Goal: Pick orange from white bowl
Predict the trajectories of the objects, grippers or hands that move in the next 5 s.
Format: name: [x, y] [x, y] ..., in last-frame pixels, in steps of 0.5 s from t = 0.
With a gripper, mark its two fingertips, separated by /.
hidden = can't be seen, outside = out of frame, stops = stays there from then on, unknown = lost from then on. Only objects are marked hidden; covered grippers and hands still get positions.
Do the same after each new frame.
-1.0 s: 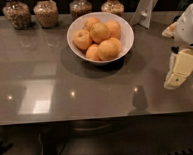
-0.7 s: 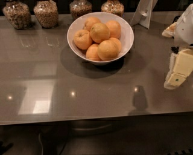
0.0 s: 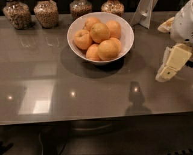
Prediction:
robot gripper: [159, 79]/[159, 29] [140, 65]/[147, 20] [117, 55]/[129, 14] [101, 49]/[115, 12] [100, 48]/[113, 12] [97, 46]/[110, 13] [93, 43]/[106, 14] [92, 41]/[106, 15] [92, 40]/[106, 17] [91, 41]/[105, 18] [91, 41]/[104, 20]

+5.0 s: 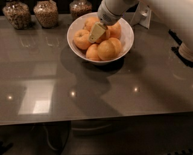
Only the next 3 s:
yellowish orange: [100, 33] [100, 33] [100, 33] [100, 33] [100, 33] [99, 31] [99, 28]
robot gripper: [91, 41]/[104, 20] [91, 42]/[104, 21] [92, 42]/[105, 22] [94, 44]/[104, 24] [96, 43]/[103, 26] [95, 42]/[103, 25] [94, 39]/[103, 21]

